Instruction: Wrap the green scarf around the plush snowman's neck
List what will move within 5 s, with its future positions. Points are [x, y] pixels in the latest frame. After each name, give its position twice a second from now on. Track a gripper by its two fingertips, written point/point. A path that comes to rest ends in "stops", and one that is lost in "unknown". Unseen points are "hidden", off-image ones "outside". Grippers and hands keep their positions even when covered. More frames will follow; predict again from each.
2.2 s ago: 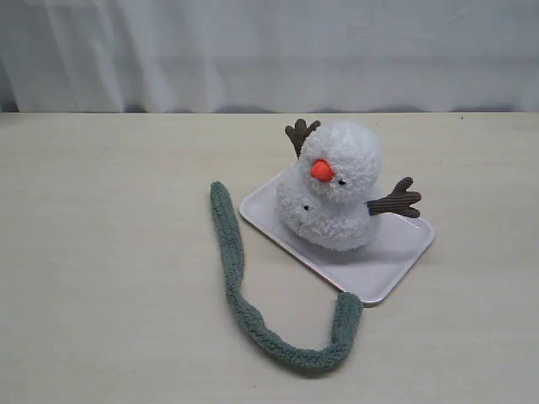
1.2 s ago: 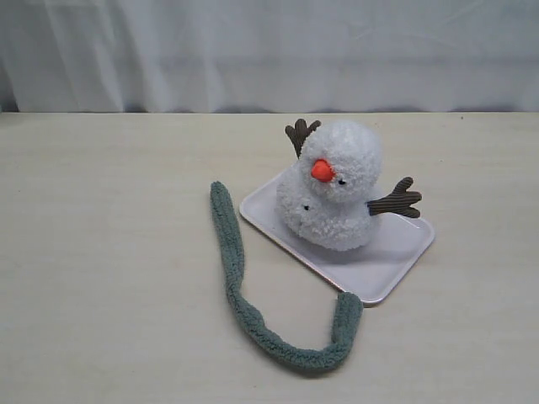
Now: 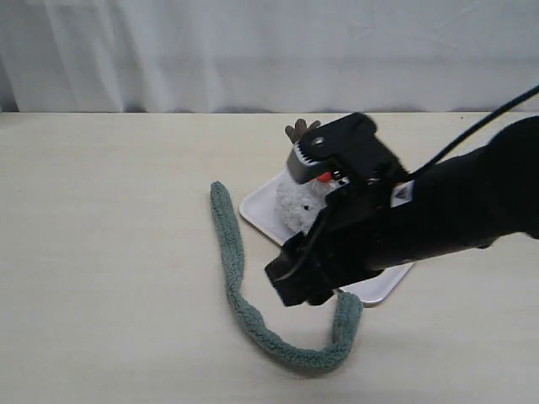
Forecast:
green fuzzy scarf: [275, 295] [275, 295] [275, 295] [272, 285] [272, 231] [317, 157] [311, 157] [303, 149] [309, 162] [327, 170] [344, 181]
robot's right gripper: [272, 274]/[316, 243] [219, 315]/[262, 285] [220, 323]/[256, 295] [236, 308]/[239, 306] [224, 169]/[227, 166] [285, 85]/[289, 82] [287, 88]/[291, 85] [284, 99]/[287, 96] [346, 109]/[348, 106] [377, 118]/[379, 114] [380, 146]/[415, 124]

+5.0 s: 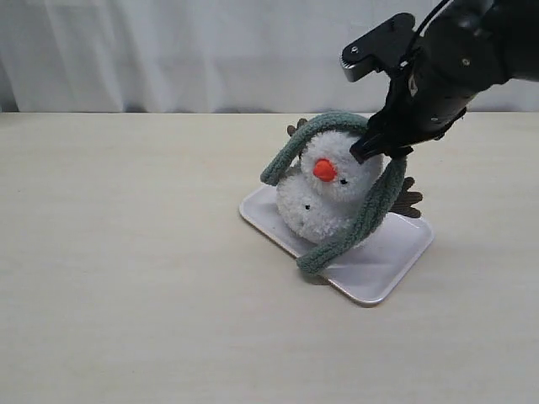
green fuzzy scarf: [344, 181] [342, 171] [343, 178] [341, 178] [342, 171] [342, 165] [344, 162] [347, 171] [347, 175] stops
robot's right gripper: [380, 146]/[415, 124] [345, 113]/[383, 100] [358, 136]/[395, 121] [356, 116]/[394, 102] [378, 161]/[404, 150] [364, 159]/[379, 154] [364, 108]/[368, 106] [363, 126]/[366, 125] [377, 133]/[386, 129] [367, 123]/[400, 112] [365, 128]/[371, 125]

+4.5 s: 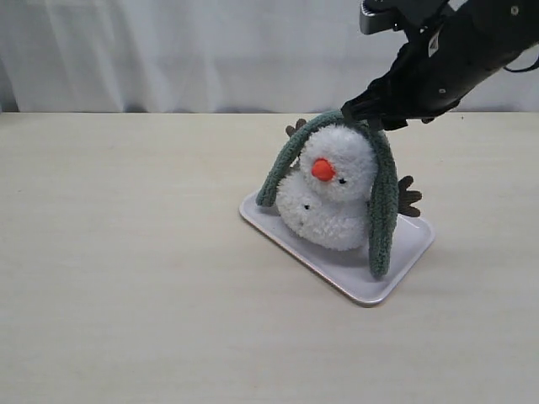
robot's right gripper: [367, 123]/[400, 112] [365, 128]/[371, 125] [349, 133]/[352, 132] [350, 115]/[353, 113] [362, 125]/[365, 123] [364, 127]/[367, 126] [368, 123]/[371, 122] [387, 113]/[390, 112] [368, 122]/[371, 121] [372, 131]/[375, 129] [371, 146]/[373, 145]

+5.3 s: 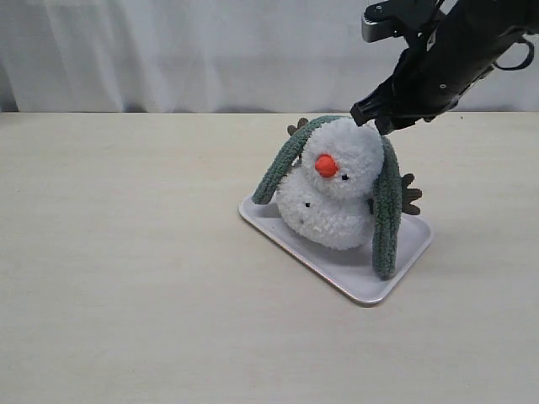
robot's right gripper: [376, 127]/[401, 118] [388, 182]/[426, 173] [382, 234]/[418, 228] [377, 238]/[403, 234] [388, 236]/[391, 235] [358, 230]/[361, 230] [343, 248]/[370, 248] [320, 249]/[352, 245] [372, 133]/[375, 133] [382, 136]/[385, 135] [379, 160]/[382, 160]

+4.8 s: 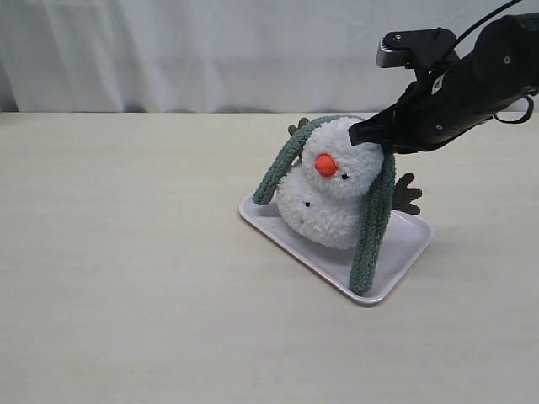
green fuzzy scarf: [339, 187] [340, 190] [340, 191] [339, 191] [339, 191] [341, 191] [339, 190] [330, 185] [326, 185] [328, 188] [332, 190]
robot's right gripper: [383, 146]/[386, 146] [376, 176]/[379, 176] [383, 148]/[387, 148] [384, 176]/[419, 170] [372, 241]/[405, 239] [373, 254]/[393, 253] [375, 253]/[378, 253] [343, 244]/[346, 244] [318, 253]/[337, 256] [290, 259]/[310, 258] [274, 70]/[281, 67]

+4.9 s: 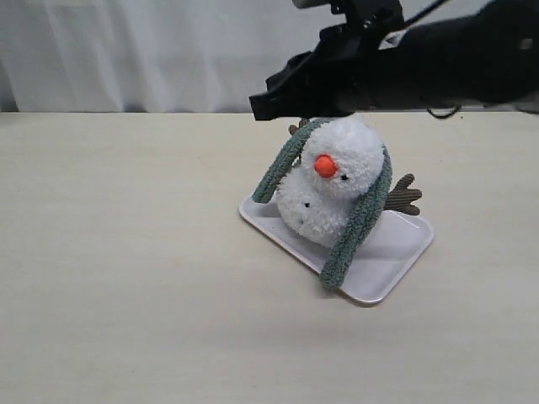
green fuzzy scarf: [332, 190] [332, 190] [332, 190] [330, 196] [333, 205] [336, 207] [337, 206] [337, 203] [342, 199] [320, 202] [303, 208]
white plush snowman: [338, 184] [338, 184] [338, 184] [335, 188] [339, 193] [343, 192] [344, 188] [344, 185] [348, 180] [323, 186] [303, 193]
white rectangular tray: [337, 231] [337, 231] [337, 231] [337, 231] [340, 233] [343, 235] [343, 235] [344, 231] [348, 231] [322, 232] [301, 236]
robot's right gripper: [269, 86]/[283, 81] [344, 82]/[347, 80] [308, 118]/[311, 117] [308, 135]/[311, 134] [295, 160]/[297, 159] [259, 160]/[278, 152] [248, 234]/[274, 220] [268, 256]/[289, 238] [291, 249]/[296, 244] [267, 276]/[269, 269] [278, 282]/[279, 274]

